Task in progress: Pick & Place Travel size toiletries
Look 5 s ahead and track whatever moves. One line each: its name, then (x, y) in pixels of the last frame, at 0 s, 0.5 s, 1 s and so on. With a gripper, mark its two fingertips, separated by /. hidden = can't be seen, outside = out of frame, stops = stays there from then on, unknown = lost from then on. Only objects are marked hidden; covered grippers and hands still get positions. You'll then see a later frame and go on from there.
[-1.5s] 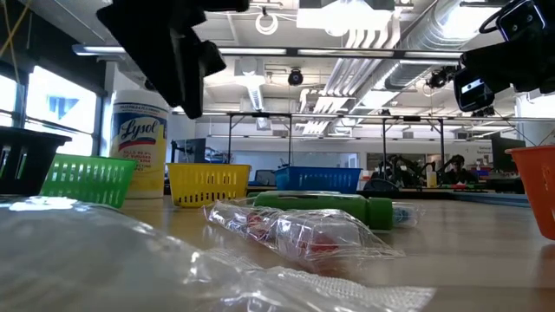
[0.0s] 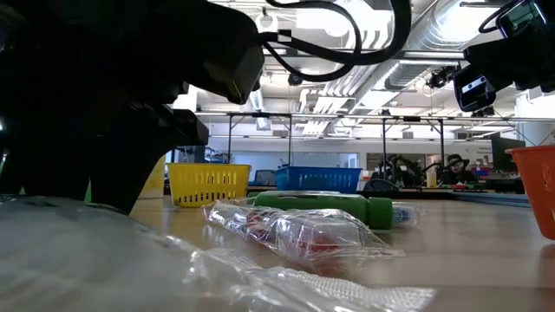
black razor: hidden hidden (151, 61) (195, 87) (222, 94) (203, 71) (156, 82) (118, 91) (165, 61) (205, 83) hidden
robot's left gripper: (105, 250)/(59, 258) (103, 253)/(94, 255) (186, 99)/(183, 98) (238, 64)/(236, 64) (250, 100)/(249, 100) (220, 54)/(219, 54) (159, 61)/(158, 60) (135, 54)/(134, 54) (180, 10)/(180, 10) (240, 60)/(239, 61) (230, 140)/(229, 141)

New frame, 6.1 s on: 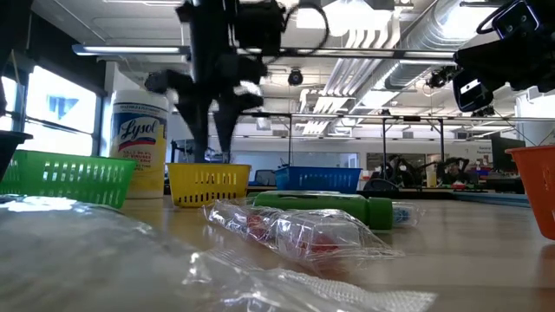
robot's left gripper: (226, 154)/(208, 154) (175, 8)/(166, 2) outside (153, 56)/(153, 56) (139, 66)/(139, 66) (130, 80)/(130, 80) stops
robot's right gripper: (455, 61)/(455, 61) (455, 61)/(455, 61) (455, 61)/(455, 61) (455, 60)/(455, 60) (455, 60)/(455, 60) (455, 59)/(455, 59) (452, 67)/(452, 67) (426, 76)/(426, 76) (387, 79)/(387, 79) (370, 147)/(370, 147) (381, 165)/(374, 178)

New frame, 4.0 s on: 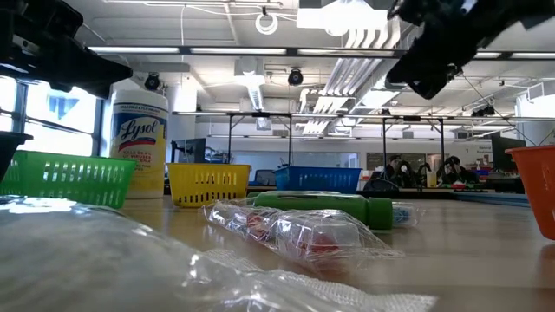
wrapped blue toothbrush: (340, 211) (340, 211) (340, 211) (340, 211) (330, 209) (301, 137) (261, 84) (219, 41) (192, 15) (185, 13) (179, 12)
wrapped red toothbrush: (295, 234) (295, 234) (295, 234) (295, 234) (306, 237) (323, 244) (327, 246) stops
robot's left gripper: (130, 77)/(130, 77) (130, 77)/(130, 77) (130, 77)/(130, 77) (130, 77)/(130, 77) (130, 77)/(130, 77) (130, 76)/(130, 76) (128, 56)/(126, 55) (139, 24)/(119, 5) (167, 10)/outside outside outside
robot's right gripper: (387, 79)/(387, 79) (370, 147)/(370, 147) (381, 165)/(374, 178) (382, 226)/(375, 227) (376, 233)/(374, 232) (364, 151)/(362, 156) (255, 39)/(256, 46) (233, 16)/(235, 23) (192, 22)/(194, 28) stops

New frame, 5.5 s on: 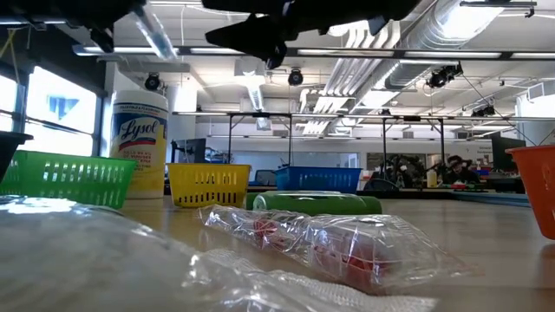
wrapped blue toothbrush: (143, 17) (99, 59) (95, 81) (90, 104) hidden hidden hidden hidden hidden hidden hidden
robot's left gripper: outside (113, 48)/(112, 47) (98, 78)/(97, 78) (99, 106)/(98, 105) (93, 99)/(75, 83) (80, 82)/(63, 61) (105, 46)/(97, 29) outside (104, 1)/(103, 1) (143, 57)/(143, 57) (153, 52)/(153, 52)
robot's right gripper: (205, 4)/(208, 37) outside/(267, 1) outside outside outside outside (309, 8)/(309, 8) outside (341, 27)/(340, 27) (340, 33)/(340, 34) (361, 40)/(361, 40)

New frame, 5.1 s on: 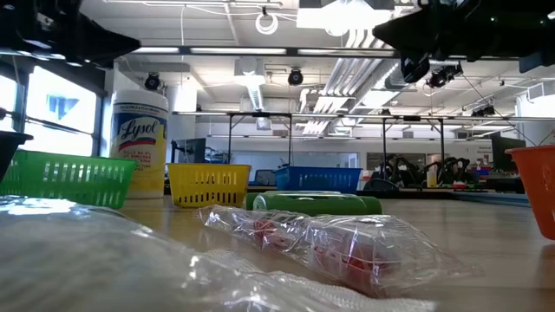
green travel bottle: (317, 210) (317, 210) (317, 210) (317, 210) (317, 210) (317, 210) (317, 210) (317, 210) (315, 208) (304, 91) (302, 92)
robot's left gripper: (142, 46)/(142, 46) (137, 96)/(137, 96) (131, 94)/(131, 94) (134, 90)/(134, 90) stops
robot's right gripper: (371, 32)/(371, 32) (378, 43)/(378, 43) (378, 46)/(378, 46) (371, 66)/(371, 66) (369, 65)/(369, 66) (325, 75)/(325, 75) (308, 121)/(294, 132) (322, 194)/(294, 195) (320, 232)/(301, 226) (304, 116)/(293, 123) (288, 53)/(290, 61)

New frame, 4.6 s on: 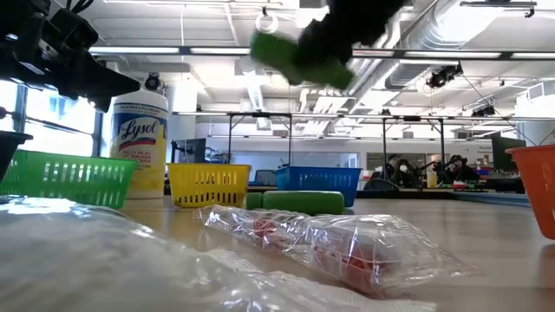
green travel bottle: (301, 62) (302, 100) (303, 138) (314, 158) (320, 165) hidden hidden hidden hidden hidden hidden
robot's right gripper: (295, 73)/(288, 82) (292, 69)/(295, 76) (305, 153)/(311, 155) (303, 161)/(311, 163) (314, 168)/(325, 169) (308, 161)/(321, 163) outside outside outside (438, 27)/(438, 27) (439, 31)/(439, 31)

